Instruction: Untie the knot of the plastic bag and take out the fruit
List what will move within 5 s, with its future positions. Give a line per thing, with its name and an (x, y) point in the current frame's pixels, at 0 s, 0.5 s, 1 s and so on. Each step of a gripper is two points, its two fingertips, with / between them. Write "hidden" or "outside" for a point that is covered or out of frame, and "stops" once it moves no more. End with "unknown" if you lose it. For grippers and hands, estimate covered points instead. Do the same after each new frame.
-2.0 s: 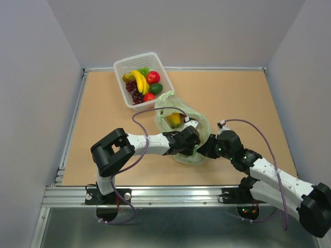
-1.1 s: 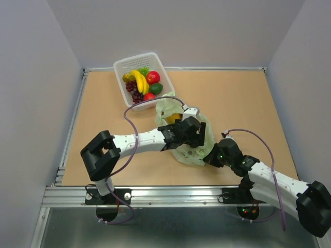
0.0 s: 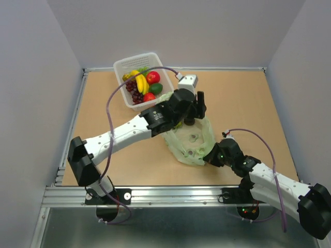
yellow-orange mango: (174, 120) (174, 120) (174, 120) (174, 120) (174, 120) hidden hidden hidden (178, 124) (180, 101) (134, 60)
robot's left gripper: (191, 105)/(204, 107) (127, 69)/(139, 64) (127, 92)/(142, 88) (141, 92)/(159, 91) (179, 115)/(196, 117) (176, 120)/(191, 120) (167, 120)/(181, 117) (168, 119)/(179, 117) (172, 126)/(184, 128) (181, 105)/(193, 110) (127, 64)/(139, 61)

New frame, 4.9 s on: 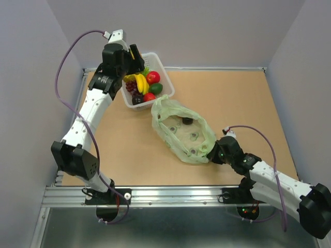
light green plastic bag: (184, 131) (183, 131) (182, 130) (183, 131) (184, 131) (185, 130) (187, 134) (187, 137) (184, 137) stops
yellow-orange mango: (134, 54) (130, 81) (131, 83) hidden (130, 82) stops
small dark round fruit: (187, 120) (187, 120) (187, 120) (187, 120) (187, 120) (187, 121) (189, 138) (192, 148) (192, 150) stops
red-orange pear: hidden hidden hidden hidden hidden (180, 113) (184, 128) (192, 137) (195, 137) hidden hidden
robot's left gripper: (131, 64)/(144, 61) (122, 81)/(136, 77) (123, 84)/(138, 80) (132, 100)/(149, 100) (143, 120)/(158, 121) (147, 126)/(162, 127) (150, 125)/(166, 126) (161, 127)/(176, 131) (184, 133)/(199, 140) (186, 143)/(199, 148) (191, 143)/(200, 147)
robot's right gripper: (207, 155)/(207, 155) (206, 155)/(206, 155) (201, 146)/(208, 147) (187, 112)/(202, 110) (178, 108)/(189, 103) (179, 108)/(179, 108) (180, 110)/(180, 110) (181, 115)/(194, 110) (206, 111)/(223, 111) (215, 127)/(232, 131) (216, 128)/(232, 132)

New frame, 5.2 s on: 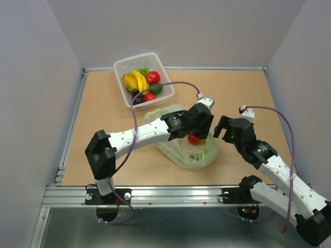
light green plastic bag: (182, 137) (182, 137) (182, 137) (182, 137) (182, 137) (182, 137) (185, 136) (185, 135) (184, 132) stops
small dark round fruit: hidden hidden (148, 77) (160, 80) hidden (160, 80) (160, 80) (160, 80) (160, 80) (160, 80) hidden
red-orange pear: (195, 137) (195, 137) (195, 137) (195, 137) (195, 137) (196, 137) (197, 136) (196, 136) (194, 136) (190, 130) (178, 89)
robot's left gripper: (198, 129)/(207, 133) (155, 65)/(166, 65) (135, 74)/(151, 72) (139, 78)/(155, 76) (175, 117)/(191, 123) (181, 131)/(196, 137) (185, 134)/(200, 139) (186, 132)/(202, 133) (187, 131)/(200, 130) (186, 130)/(197, 130) (173, 84)/(185, 83)
robot's right gripper: (216, 128)/(232, 132) (215, 128)/(231, 132) (211, 130)/(227, 133) (209, 132)/(225, 135) (206, 134)/(222, 136) (201, 138)/(215, 135) (212, 131)/(212, 131) (207, 133)/(207, 133) (205, 138)/(205, 138) (207, 135)/(207, 135) (209, 135)/(209, 135)

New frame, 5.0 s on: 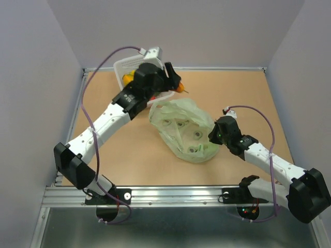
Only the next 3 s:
light green plastic bag: (184, 130) (184, 130) (185, 130) (202, 125) (221, 126) (229, 127) (229, 127)
red-orange pear: (177, 87) (142, 62) (142, 63) (142, 67) stops
robot's left gripper: (168, 79)/(180, 78) (132, 59)/(142, 54) (130, 59)/(143, 53) (116, 62)/(132, 56) (81, 103)/(100, 94) (58, 125)/(77, 113) (59, 128)/(77, 116)
robot's right gripper: (209, 135)/(209, 135) (208, 135)/(208, 135) (209, 135)/(209, 135) (231, 120)/(231, 120) (238, 112)/(256, 120) (263, 109)/(283, 118) (270, 116)/(289, 124)

